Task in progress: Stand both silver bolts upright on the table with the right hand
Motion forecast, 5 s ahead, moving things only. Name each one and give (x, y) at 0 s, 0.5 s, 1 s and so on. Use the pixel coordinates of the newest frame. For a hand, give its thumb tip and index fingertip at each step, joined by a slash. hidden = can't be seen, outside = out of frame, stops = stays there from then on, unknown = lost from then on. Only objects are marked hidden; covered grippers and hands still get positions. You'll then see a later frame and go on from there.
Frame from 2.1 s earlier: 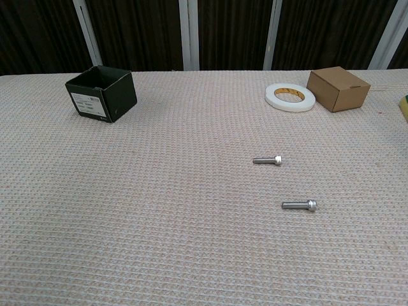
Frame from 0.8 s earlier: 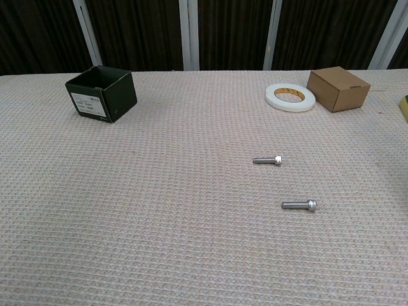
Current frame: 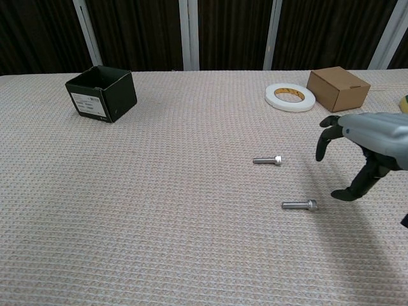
silver bolt: (300, 205) (300, 205) (300, 205) (300, 205) (300, 205) (300, 205) (299, 206) (297, 201) (293, 189) (290, 166) (296, 143)
right robot hand: (333, 194)/(319, 159) (307, 197)/(301, 171) (293, 208)/(290, 185) (289, 210)/(288, 191) (289, 210)/(289, 195) (287, 210)/(288, 199) (286, 210)/(287, 201) (283, 204)/(285, 195) (280, 191)/(283, 182) (282, 164)/(285, 156) (291, 137)/(294, 131)

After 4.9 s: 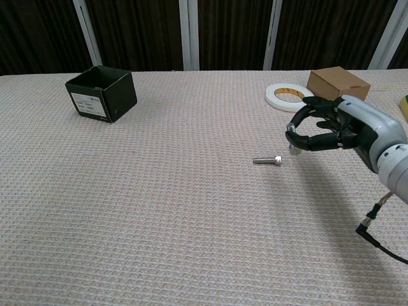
silver bolt: (293, 139) (309, 157) (323, 164) (331, 176) (332, 184) (334, 185) (336, 187) (338, 188) stops
right robot hand: (288, 133)/(291, 128) (303, 153)/(307, 147) (317, 160)/(321, 154) (326, 171)/(329, 166) (327, 179)/(330, 173) (329, 179)/(332, 174) (330, 181)/(334, 175) (332, 182)/(335, 176) (333, 183)/(336, 177) (334, 183)/(335, 177) (337, 183)/(334, 177)

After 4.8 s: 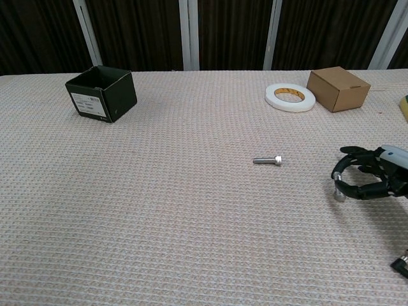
right robot hand: (336, 182)/(333, 177) (338, 183)/(334, 177) (339, 183)/(331, 176) (330, 171)/(321, 158) (306, 146)/(297, 129) (260, 138)/(254, 122) (253, 149)/(251, 134) (257, 160)/(254, 145) (255, 164)/(253, 152) (254, 165)/(253, 156) (257, 164)/(256, 157)

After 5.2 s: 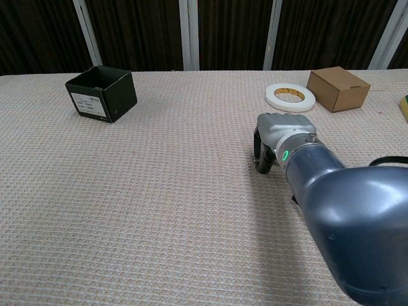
silver bolt: (268, 161) (268, 161) (267, 161) (264, 160) (251, 154) (245, 147) (246, 151) stops
right robot hand: (258, 164)/(257, 157) (260, 165)/(259, 158) (258, 166)/(257, 159) (254, 162)/(254, 156) (245, 154)/(246, 146) (242, 145)/(244, 138) (244, 148)/(245, 142) (243, 151)/(244, 142) (239, 127)/(240, 103) (337, 99)/(325, 41) outside

